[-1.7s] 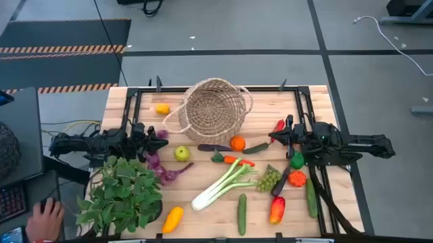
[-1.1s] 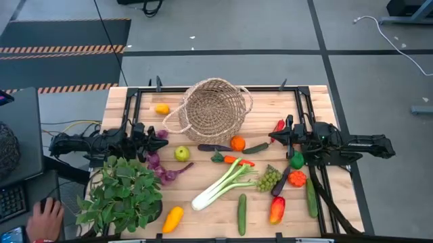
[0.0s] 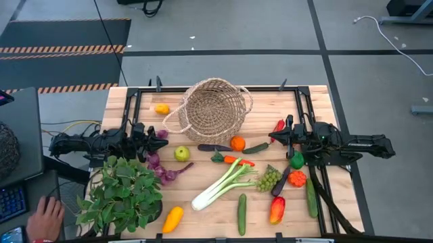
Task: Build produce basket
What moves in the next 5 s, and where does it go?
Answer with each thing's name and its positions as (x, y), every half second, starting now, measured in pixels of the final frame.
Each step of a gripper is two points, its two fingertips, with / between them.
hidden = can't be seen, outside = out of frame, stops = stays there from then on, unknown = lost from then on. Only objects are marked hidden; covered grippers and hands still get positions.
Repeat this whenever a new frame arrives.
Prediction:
robot's left gripper: (169, 142)/(168, 143) (169, 142)/(168, 143) (169, 142)/(168, 143) (169, 142)/(168, 143) (169, 142)/(168, 143) (169, 142)/(168, 143) (158, 127)/(157, 129) (181, 117)/(181, 119) (211, 119)/(212, 121) (212, 110)/(212, 112) (190, 111)/(190, 113)
robot's right gripper: (268, 135)/(268, 134) (268, 135)/(268, 134) (268, 135)/(268, 134) (268, 134)/(268, 134) (268, 135)/(268, 134) (268, 135)/(268, 134) (268, 135)/(268, 134) (270, 126)/(270, 126) (280, 111)/(280, 111) (276, 103)/(276, 103) (250, 98)/(250, 98)

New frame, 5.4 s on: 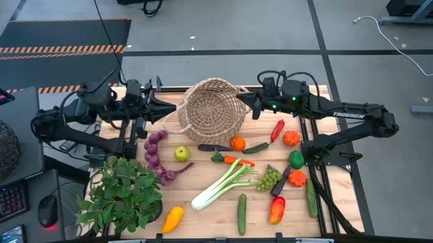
small dark green cucumber: (256, 148) (256, 148) (256, 148) (256, 148) (256, 148) (256, 148) (255, 148) (254, 148) (237, 126) (213, 115) (205, 131)
robot's left gripper: (177, 107)/(177, 109) (178, 106)/(178, 108) (178, 103)/(180, 107) (167, 116)/(172, 124) (170, 114)/(175, 122) (171, 116)/(175, 122) (168, 111)/(174, 118) (167, 107)/(174, 112) (170, 104)/(176, 109) (175, 100)/(180, 107) (173, 102)/(179, 109)
robot's right gripper: (236, 96)/(236, 95) (230, 89)/(230, 89) (231, 103)/(231, 101) (248, 134)/(250, 126) (258, 152)/(260, 139) (261, 157)/(261, 145) (260, 154)/(261, 144) (264, 152)/(264, 150) (244, 129)/(245, 126) (217, 113)/(220, 109) (232, 126)/(239, 118)

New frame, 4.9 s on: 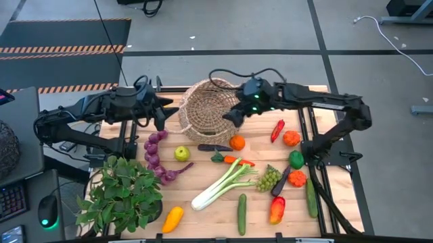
small dark green cucumber: (205, 131) (204, 130) (204, 130) (204, 130) (204, 128) (204, 129) (204, 129) (204, 129) (202, 125) (201, 120) (201, 120)
orange: (237, 142) (237, 142) (237, 142) (235, 143) (235, 142) (235, 144) (232, 128) (217, 109) (221, 107) (225, 105) (227, 106)
robot's left gripper: (174, 101)/(179, 109) (176, 103)/(182, 110) (175, 107)/(181, 113) (171, 119)/(179, 128) (173, 120)/(180, 128) (174, 119)/(182, 127) (178, 116)/(185, 125) (179, 123)/(184, 132) (175, 130)/(178, 140) (175, 127)/(179, 137) (174, 127)/(180, 136)
robot's right gripper: (224, 119)/(231, 111) (249, 143)/(257, 133) (238, 150)/(248, 139) (232, 149)/(240, 138) (234, 147)/(241, 138) (234, 153)/(239, 145) (229, 135)/(234, 125) (214, 117)/(224, 106) (217, 125)/(227, 112) (243, 161)/(250, 145) (240, 166)/(245, 151)

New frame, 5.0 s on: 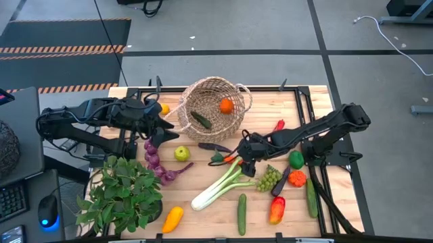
carrot with green leaves: (233, 160) (233, 160) (231, 160) (233, 157) (235, 154) (225, 119) (214, 102) (216, 113) stops
robot's left gripper: (174, 127)/(180, 136) (174, 130)/(181, 136) (177, 132)/(184, 137) (179, 133)/(186, 139) (179, 133)/(186, 139) (179, 132)/(186, 139) (182, 132)/(188, 138) (182, 131)/(188, 138) (182, 131)/(188, 139) (186, 138)/(190, 150) (183, 143)/(187, 155)
robot's right gripper: (240, 166)/(245, 151) (241, 168)/(245, 154) (237, 169)/(242, 157) (240, 165)/(241, 162) (247, 158)/(248, 155) (237, 126)/(238, 123) (222, 112)/(227, 106) (224, 137)/(228, 123) (230, 159)/(234, 148) (226, 165)/(230, 152) (223, 160)/(227, 147)

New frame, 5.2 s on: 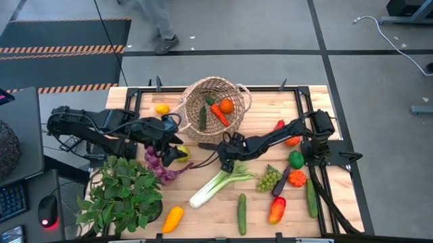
slim purple eggplant: (214, 147) (213, 151) (216, 134) (219, 111) (216, 111) (214, 121) stops
celery bunch: (221, 181) (221, 181) (221, 181) (221, 181) (221, 181) (221, 181) (221, 181) (221, 181) (221, 183) (222, 184) (223, 153)
robot's left gripper: (183, 143)/(187, 155) (183, 143)/(188, 154) (183, 143)/(188, 154) (186, 140)/(190, 151) (192, 139)/(198, 149) (209, 154)/(215, 165) (214, 168)/(219, 181) (210, 175)/(217, 186) (214, 182)/(221, 192) (214, 182)/(219, 190) (222, 173)/(224, 175)
robot's right gripper: (222, 157)/(227, 146) (224, 157)/(226, 154) (226, 151)/(226, 150) (231, 120)/(232, 119) (228, 115)/(233, 110) (251, 133)/(258, 126) (264, 147)/(269, 139) (269, 156)/(272, 145) (271, 153)/(274, 143) (271, 152)/(275, 142) (274, 151)/(278, 141)

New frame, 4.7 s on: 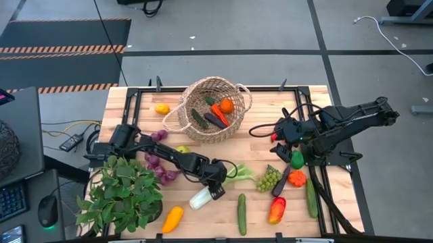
celery bunch: (221, 183) (224, 138) (219, 95) (208, 98) (212, 107) stops
red chili pepper: (277, 130) (277, 130) (277, 130) (277, 130) (277, 130) (277, 130) (277, 130) (276, 131) (273, 131) (268, 123) (262, 98)
robot's left gripper: (216, 184)/(218, 188) (225, 159)/(227, 162) (214, 98)/(216, 102) (202, 98)/(208, 104) (202, 90)/(212, 100) (203, 72)/(213, 82) (207, 88)/(216, 98) (208, 103)/(216, 110) (206, 103)/(214, 112) (206, 101)/(214, 109) (203, 91)/(212, 97)
robot's right gripper: (271, 151)/(275, 140) (275, 151)/(278, 142) (275, 147)/(279, 138) (273, 141)/(279, 135) (272, 139)/(279, 134) (281, 127)/(291, 123) (277, 133)/(287, 132) (276, 128)/(285, 127) (267, 130)/(275, 130) (263, 129)/(265, 129) (257, 105)/(259, 104)

